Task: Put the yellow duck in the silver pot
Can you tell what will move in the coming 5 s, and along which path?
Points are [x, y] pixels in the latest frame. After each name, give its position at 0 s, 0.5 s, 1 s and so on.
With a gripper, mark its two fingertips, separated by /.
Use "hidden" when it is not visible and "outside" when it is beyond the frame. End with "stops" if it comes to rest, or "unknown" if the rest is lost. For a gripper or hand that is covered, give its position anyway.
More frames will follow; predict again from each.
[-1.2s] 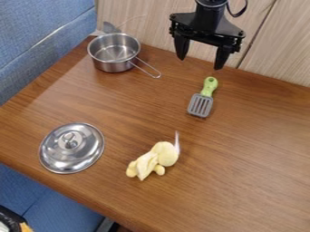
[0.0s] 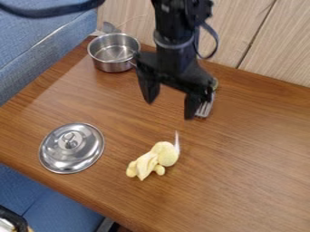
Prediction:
yellow plush duck: [153, 160] [153, 160] [153, 160] [155, 161] [147, 127] [132, 83] [119, 52] [114, 47] [111, 48] [108, 49] [107, 49]
black robot gripper: [149, 103]/[188, 120] [141, 145]/[175, 166] [137, 166]/[163, 184] [144, 169]/[158, 180] [138, 133]/[151, 142] [126, 90]/[138, 95] [113, 58]/[126, 60] [107, 50]/[123, 51] [101, 49]/[124, 49] [95, 47]/[124, 48] [92, 46]/[124, 46]

